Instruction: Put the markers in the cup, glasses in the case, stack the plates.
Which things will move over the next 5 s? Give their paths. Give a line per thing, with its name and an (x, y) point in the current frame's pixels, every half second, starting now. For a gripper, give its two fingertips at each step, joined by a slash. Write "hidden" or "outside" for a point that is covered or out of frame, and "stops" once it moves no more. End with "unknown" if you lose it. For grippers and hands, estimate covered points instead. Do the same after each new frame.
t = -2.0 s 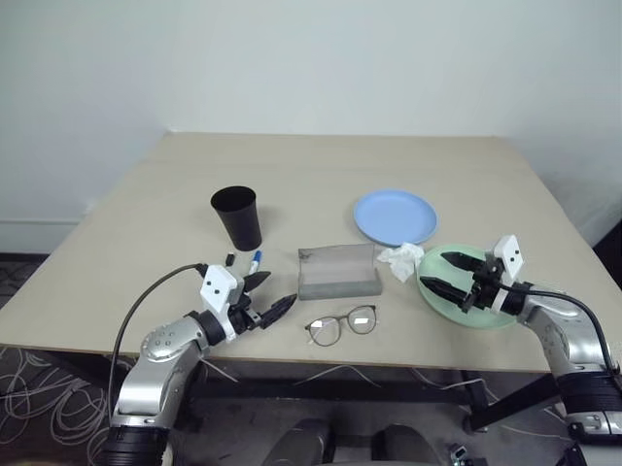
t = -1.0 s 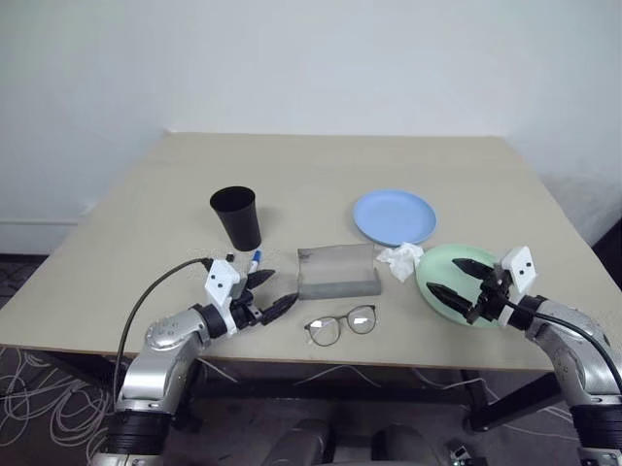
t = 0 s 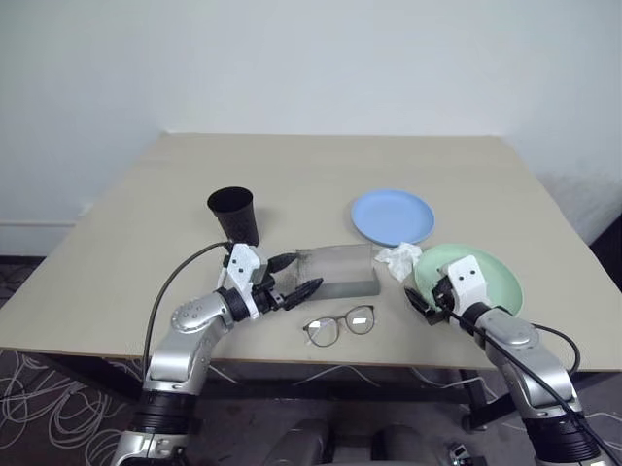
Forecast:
green plate: (470, 285) (470, 282) (473, 276) (482, 262) (443, 197) (388, 217) stops
crumpled white tissue: (400, 260) (400, 260) (400, 260) (400, 260) (397, 260) (391, 260) (391, 260) (390, 258) (389, 256) (388, 246) (381, 233)
left gripper: (299, 254)/(323, 279) (307, 258)/(330, 284) (310, 261)/(334, 287) (312, 261)/(335, 287) (311, 251)/(334, 277) stops
right gripper: (437, 274)/(404, 287) (429, 283)/(409, 291) (432, 282)/(424, 289) (440, 272)/(433, 280) (413, 219)/(405, 226) (368, 213)/(363, 227) (395, 211)/(384, 230) (398, 223)/(389, 238) (402, 236)/(394, 246) (403, 237)/(397, 241) (397, 222)/(392, 225)

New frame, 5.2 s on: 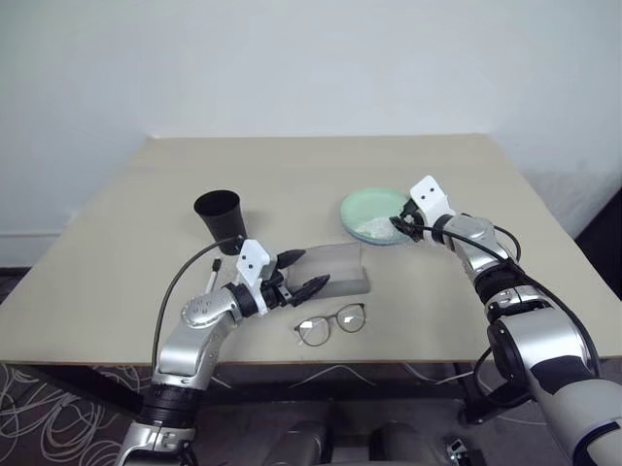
dark-framed eyeglasses: (332, 324) (332, 324) (332, 324) (333, 324) (333, 322) (333, 321) (335, 300) (334, 274) (333, 263) (333, 271) (331, 274)
left gripper: (306, 251)/(330, 276) (314, 266)/(331, 294) (326, 285)/(334, 318) (332, 294)/(336, 322) (335, 303)/(337, 320) (338, 313)/(337, 317) (337, 290)/(336, 295) (336, 264)/(335, 269) (335, 253)/(334, 258) (333, 261)/(331, 267) (333, 244)/(332, 253)
right gripper: (395, 216)/(390, 218) (400, 233)/(391, 246) (401, 260)/(393, 283) (400, 269)/(392, 295) (399, 274)/(390, 300) (398, 278)/(389, 305) (399, 276)/(390, 303) stops

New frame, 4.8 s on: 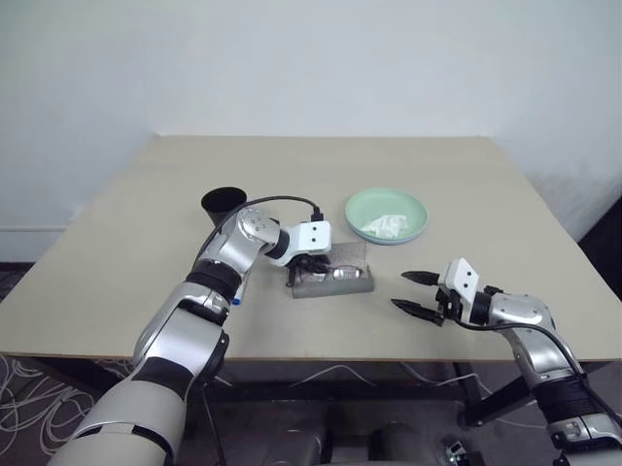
blue-capped marker: (244, 279) (244, 279) (244, 279) (244, 279) (244, 279) (244, 279) (244, 279) (248, 247) (255, 193) (230, 133) (225, 157)
left gripper: (330, 262)/(328, 270) (336, 218)/(337, 229) (322, 232)/(323, 237) (322, 263)/(321, 268) (296, 266)/(304, 271) (238, 258)/(266, 267) (239, 259)/(265, 261) (247, 229)/(267, 230) (257, 177)/(269, 179) (229, 113)/(238, 114) (224, 136)/(231, 138)
right gripper: (400, 274)/(391, 300) (400, 274)/(390, 300) (395, 260)/(385, 288) (395, 259)/(385, 287) (390, 260)/(381, 288) (381, 265)/(373, 293) (383, 268)/(373, 296) (383, 266)/(373, 294) (384, 263)/(374, 291) stops

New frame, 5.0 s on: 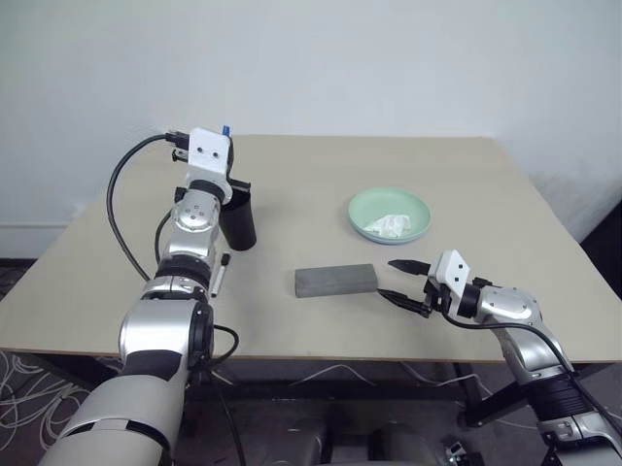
blue-capped marker: (225, 157) hidden hidden (233, 215) (233, 215) (233, 215) (230, 215) hidden (230, 215) hidden hidden
black-capped marker: (219, 276) (219, 276) (212, 278) (217, 277) (217, 277) (216, 277) (207, 279) (241, 217) (231, 148) (233, 178) hidden
left gripper: (224, 136)/(231, 138) (222, 138)/(252, 141) (253, 191)/(268, 201) (205, 249)/(226, 256) (198, 254)/(227, 257) (206, 255)/(231, 258) (211, 258)/(220, 261) (254, 198)/(261, 201) (233, 124)/(241, 127) (236, 149)/(251, 153) (229, 161)/(271, 173)

